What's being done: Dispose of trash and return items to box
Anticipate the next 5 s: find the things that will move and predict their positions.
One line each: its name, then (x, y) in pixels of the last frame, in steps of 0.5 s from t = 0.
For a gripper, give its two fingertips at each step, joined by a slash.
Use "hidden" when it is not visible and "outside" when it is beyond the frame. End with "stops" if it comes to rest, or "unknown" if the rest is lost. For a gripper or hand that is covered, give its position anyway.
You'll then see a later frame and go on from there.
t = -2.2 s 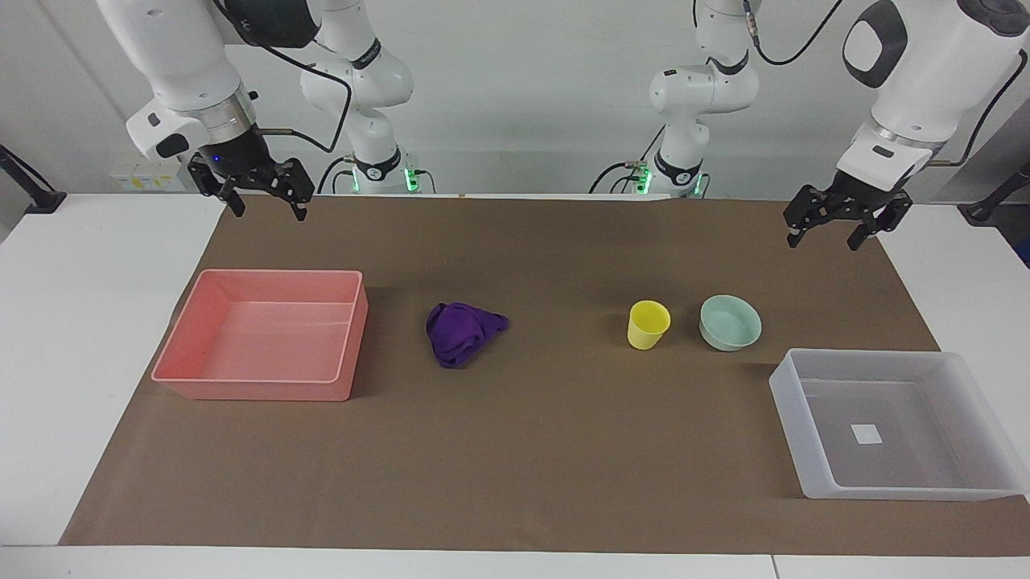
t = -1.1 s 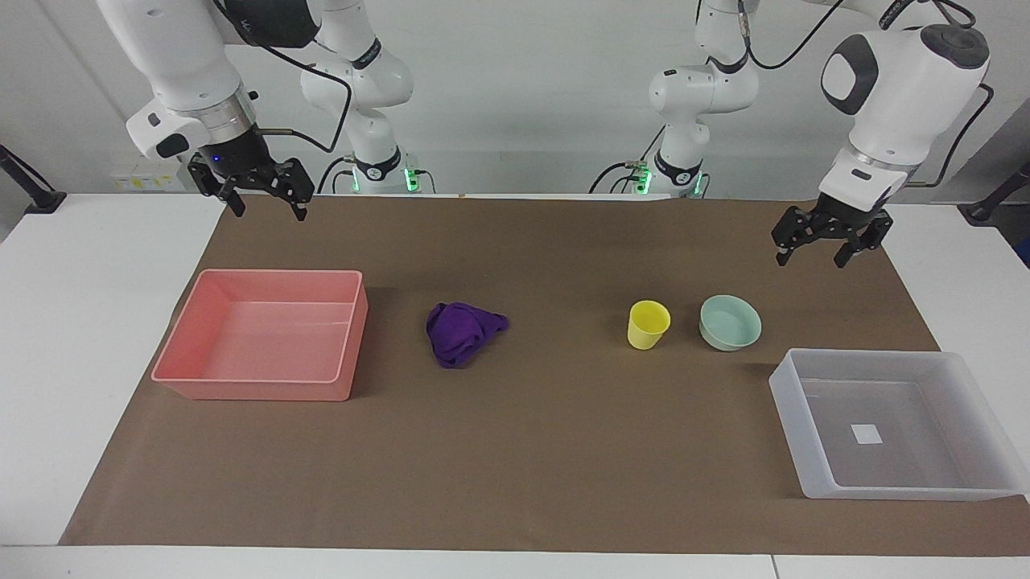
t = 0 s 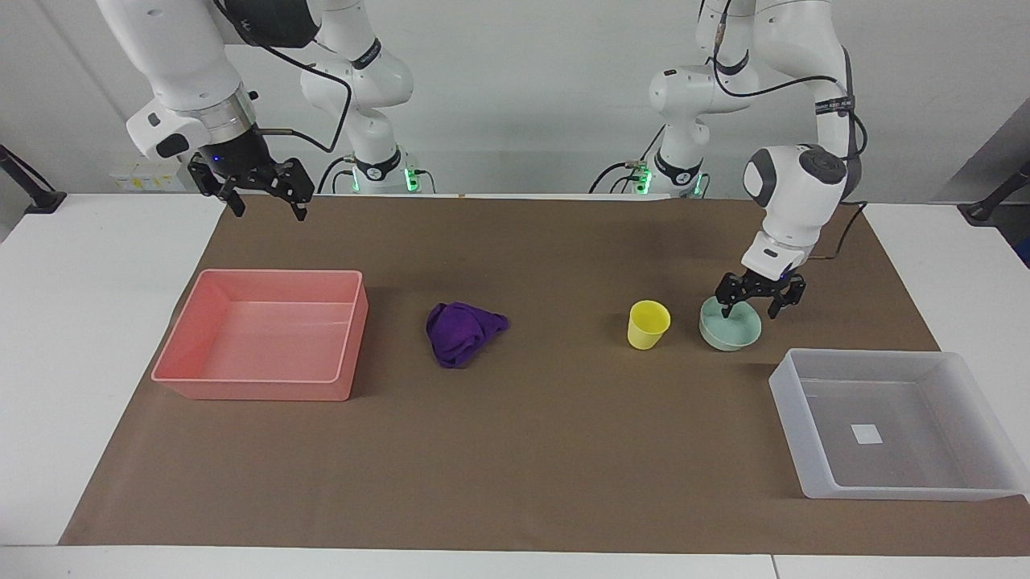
pale green bowl: (731, 323) (731, 323) (726, 324) (735, 322) (788, 322) (844, 353) (882, 398) (893, 428) (883, 433) (873, 433) (872, 433)
robot's left gripper: (727, 317)/(770, 318) (727, 320)/(769, 320) (741, 324)/(751, 324) (760, 326)/(761, 326) (818, 316)/(819, 316) (888, 348)/(889, 347) (920, 395)/(921, 395) (931, 428)/(932, 428) (913, 430)/(914, 430) (903, 430)/(906, 430) (899, 417)/(942, 414)
robot's right gripper: (243, 212)/(301, 216) (243, 212)/(301, 216) (243, 212)/(301, 216) (243, 207)/(301, 211) (249, 215)/(306, 218) (252, 213)/(309, 216) (257, 213)/(314, 216) (269, 216)/(326, 217) (306, 245)/(361, 244) (371, 302)/(421, 302) (410, 312)/(456, 311)

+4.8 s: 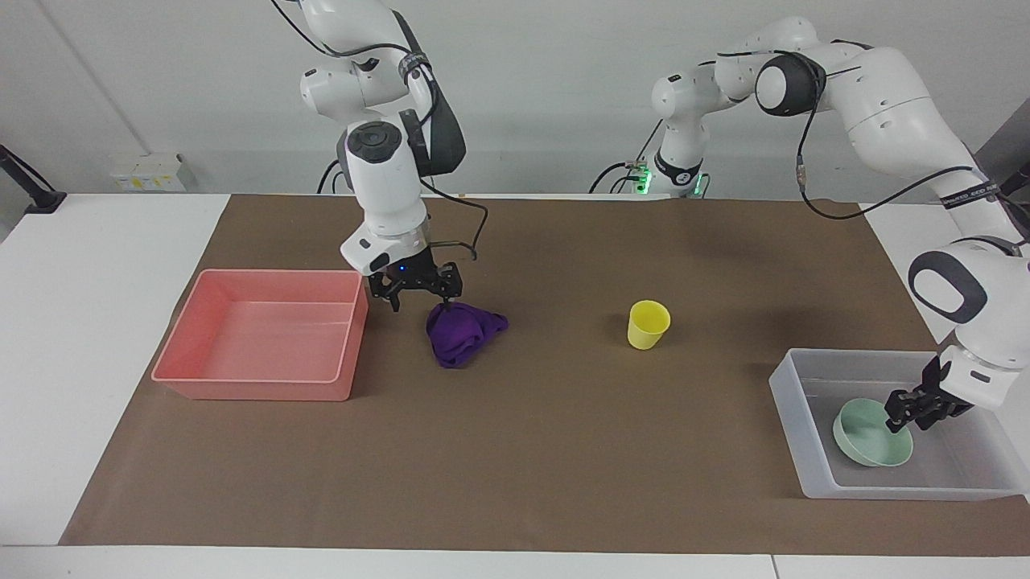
yellow cup: (649, 323) (649, 323) (649, 323) (649, 323) (649, 323) (650, 326) (657, 331) (692, 340) (774, 360) (840, 382) (879, 415)
crumpled purple cloth: (463, 333) (463, 333) (464, 333) (465, 334) (464, 335) (461, 331) (452, 310) (417, 289) (345, 285) (262, 291) (266, 323)
robot's left gripper: (896, 429)/(920, 427) (886, 383)/(940, 382) (769, 333)/(820, 334) (685, 329)/(730, 331) (659, 328)/(701, 330) (661, 332)/(686, 333) (668, 333)/(671, 333) (710, 340)/(712, 340) (796, 358)/(799, 358) (866, 382)/(868, 382) (904, 416)/(906, 416)
robot's right gripper: (398, 309)/(445, 309) (425, 323)/(471, 319) (432, 332)/(476, 323) (436, 338)/(478, 328) (455, 339)/(468, 335) (458, 330)/(462, 329) (450, 297)/(455, 297) (416, 276)/(421, 276) (335, 273)/(341, 273) (249, 278)/(255, 278) (253, 315)/(259, 315)

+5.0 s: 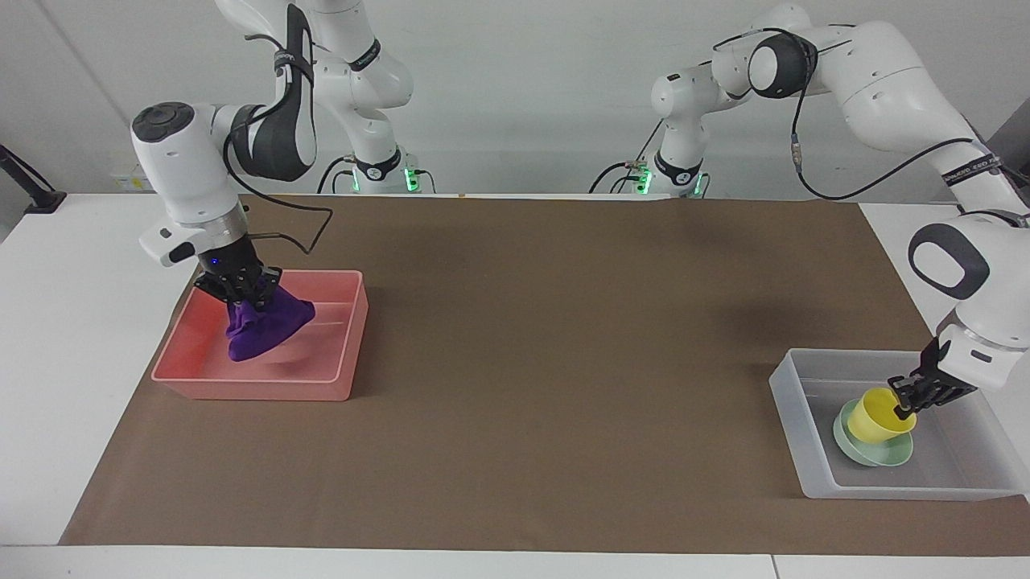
crumpled purple cloth: (266, 323) (277, 334) (285, 345) stops
robot's left gripper: (904, 416)/(906, 416) (907, 421)/(909, 421) (899, 422)/(903, 422) (886, 418)/(926, 414) (879, 372)/(933, 372) (802, 313)/(856, 315) (785, 270)/(839, 272) (794, 255)/(850, 258) stops
robot's right gripper: (253, 315)/(259, 314) (264, 327)/(269, 327) (274, 343)/(279, 343) (281, 345)/(286, 345) (278, 345)/(288, 345) (258, 342)/(302, 343) (260, 320)/(309, 323) (246, 267)/(298, 272) (229, 228)/(284, 233) (217, 194)/(275, 199) (225, 200)/(282, 204)

